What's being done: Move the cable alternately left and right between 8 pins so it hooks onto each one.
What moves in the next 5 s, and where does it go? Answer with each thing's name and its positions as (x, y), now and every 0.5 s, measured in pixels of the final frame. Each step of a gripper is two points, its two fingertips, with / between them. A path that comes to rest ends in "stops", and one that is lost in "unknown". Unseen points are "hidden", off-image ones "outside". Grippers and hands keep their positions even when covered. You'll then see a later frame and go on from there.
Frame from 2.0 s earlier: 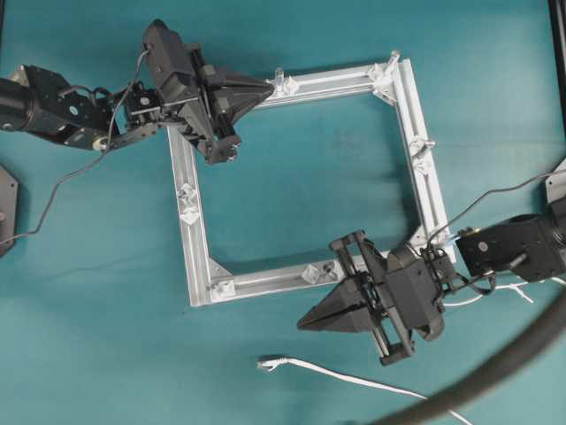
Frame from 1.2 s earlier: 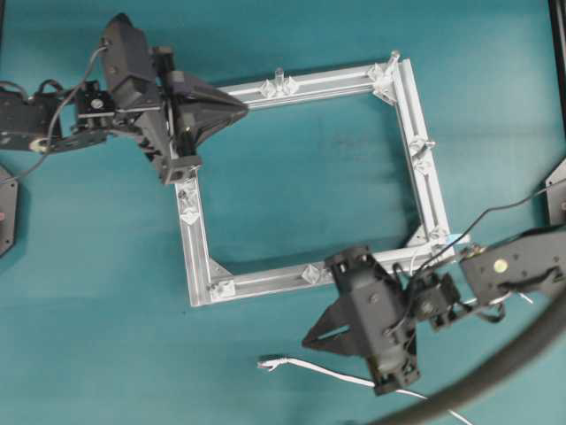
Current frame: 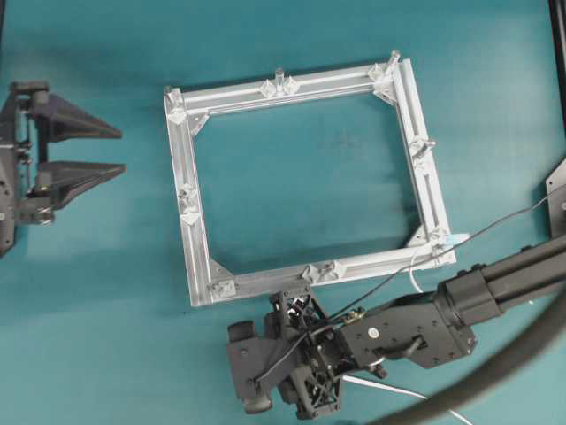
white network cable: (451, 345) (451, 345) (453, 342) (473, 328) (459, 315) (451, 314) (435, 314) (414, 310) (398, 303) (382, 296) (373, 290)
left gripper: (122, 135)/(126, 167) (78, 144)/(78, 179) (69, 151)/(69, 185) (67, 154)/(67, 186) stops
right gripper: (288, 352)/(294, 372) (294, 359)/(295, 364) (305, 349)/(306, 354) (376, 291)/(374, 294) (342, 213)/(341, 217) (319, 224)/(319, 228) (293, 290)/(295, 294) (242, 327)/(245, 330) (210, 309)/(211, 312) (178, 290)/(176, 294) (180, 256)/(178, 259)

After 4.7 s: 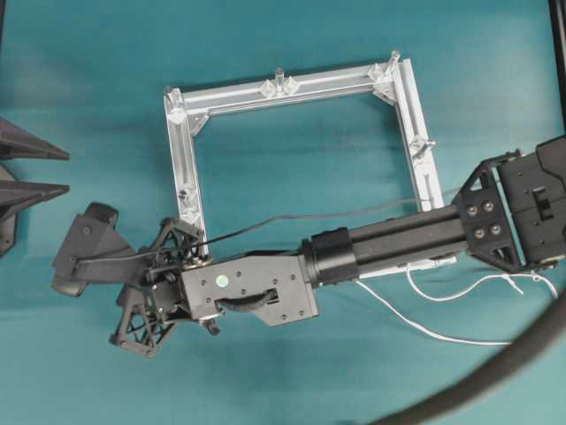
white network cable: (376, 294) (370, 287) (365, 280) (358, 273) (344, 265) (326, 265) (313, 263) (309, 260) (306, 256) (299, 246) (286, 235)
left gripper: (70, 157)/(70, 189) (70, 157)/(70, 189) (70, 157)/(70, 189) (71, 158)/(71, 189) (71, 159)/(71, 190) (71, 163)/(70, 194) (71, 169)/(69, 201) (71, 171)/(68, 204) stops
right gripper: (165, 283)/(164, 287) (188, 239)/(186, 243) (211, 195)/(209, 198) (220, 156)/(218, 160) (180, 137)/(178, 141) (161, 104)/(159, 108) (159, 79)/(157, 82) (172, 69)/(169, 72) (195, 81)/(192, 84) (230, 115)/(228, 118) (265, 154)/(262, 158)

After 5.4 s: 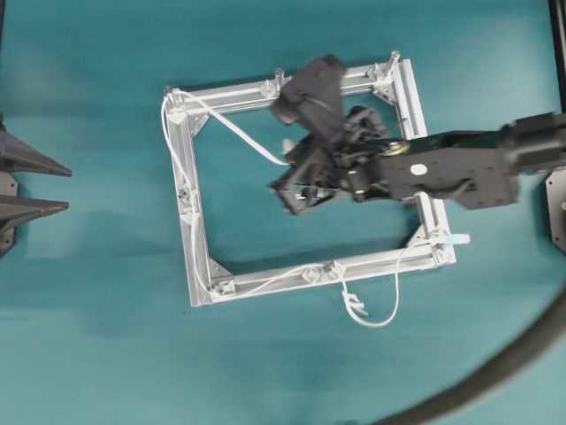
white network cable: (281, 226) (281, 204) (282, 184) (284, 176) stops
right gripper: (310, 163)/(307, 166) (357, 110)/(354, 114) (398, 65)/(395, 68) (415, 52)/(413, 56) (416, 60)/(414, 63) (419, 71)/(416, 74) (418, 83)/(415, 85) (414, 96)/(410, 96) (416, 111)/(412, 112) (414, 111)/(410, 112) (410, 104)/(403, 110)

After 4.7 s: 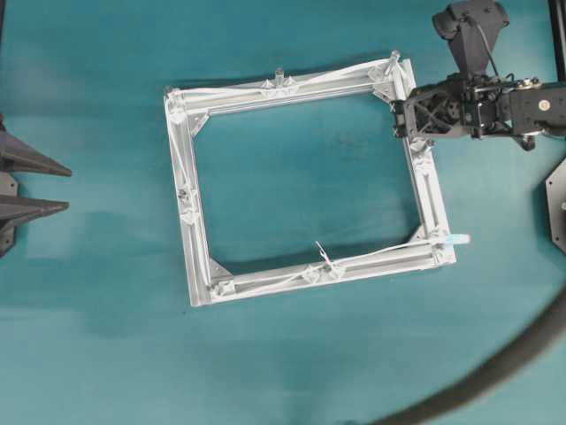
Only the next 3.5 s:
right gripper: (415, 109)/(409, 113) (407, 100)/(399, 107) (408, 94)/(397, 104) (430, 97)/(413, 114) (428, 114)/(416, 137) (437, 129)/(432, 161) (449, 137)/(445, 169) (451, 140)/(447, 171)

